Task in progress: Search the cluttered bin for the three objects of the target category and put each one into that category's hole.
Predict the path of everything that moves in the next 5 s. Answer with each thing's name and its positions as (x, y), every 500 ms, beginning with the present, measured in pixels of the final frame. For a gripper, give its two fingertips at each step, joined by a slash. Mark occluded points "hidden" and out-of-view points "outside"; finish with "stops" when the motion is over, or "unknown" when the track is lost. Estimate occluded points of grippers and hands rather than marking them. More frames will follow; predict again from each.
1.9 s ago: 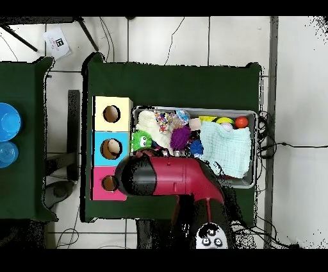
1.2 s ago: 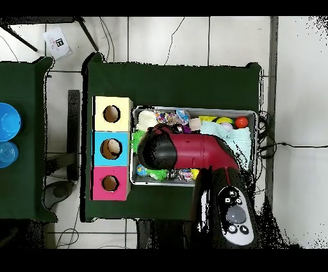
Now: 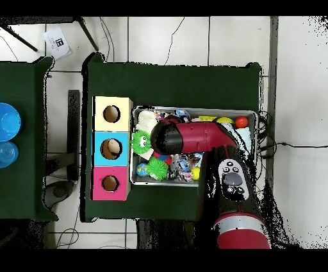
robot gripper: (169, 123)/(187, 125) (169, 122)/(188, 124) (170, 122)/(188, 124) (170, 121)/(188, 123) (170, 121)/(189, 123) (170, 121)/(188, 123) (169, 121)/(187, 123) (167, 120)/(186, 122) (167, 120)/(185, 122) (168, 120)/(184, 122) (172, 120)/(179, 121)

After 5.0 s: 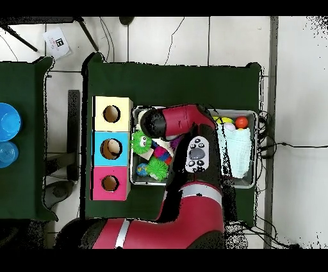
robot gripper: (172, 120)/(179, 121) (172, 120)/(179, 121) (170, 120)/(177, 121) (167, 120)/(174, 121) (164, 121)/(171, 122) (162, 122)/(170, 123) (162, 125)/(169, 126) (157, 129)/(164, 128) (145, 133)/(151, 129) (131, 141)/(136, 136) (122, 144)/(126, 138)

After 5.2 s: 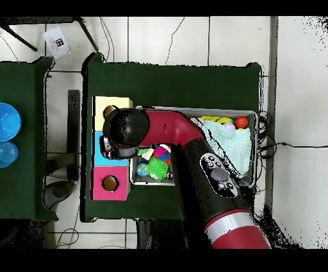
robot gripper: (119, 144)/(123, 138) (115, 141)/(119, 135) (114, 141)/(118, 136) (114, 143)/(118, 137) (113, 146)/(117, 141) (112, 148)/(116, 143) (111, 148)/(115, 143) (111, 149)/(115, 143) (110, 149)/(114, 144) (109, 150)/(114, 144) (108, 152)/(114, 144)

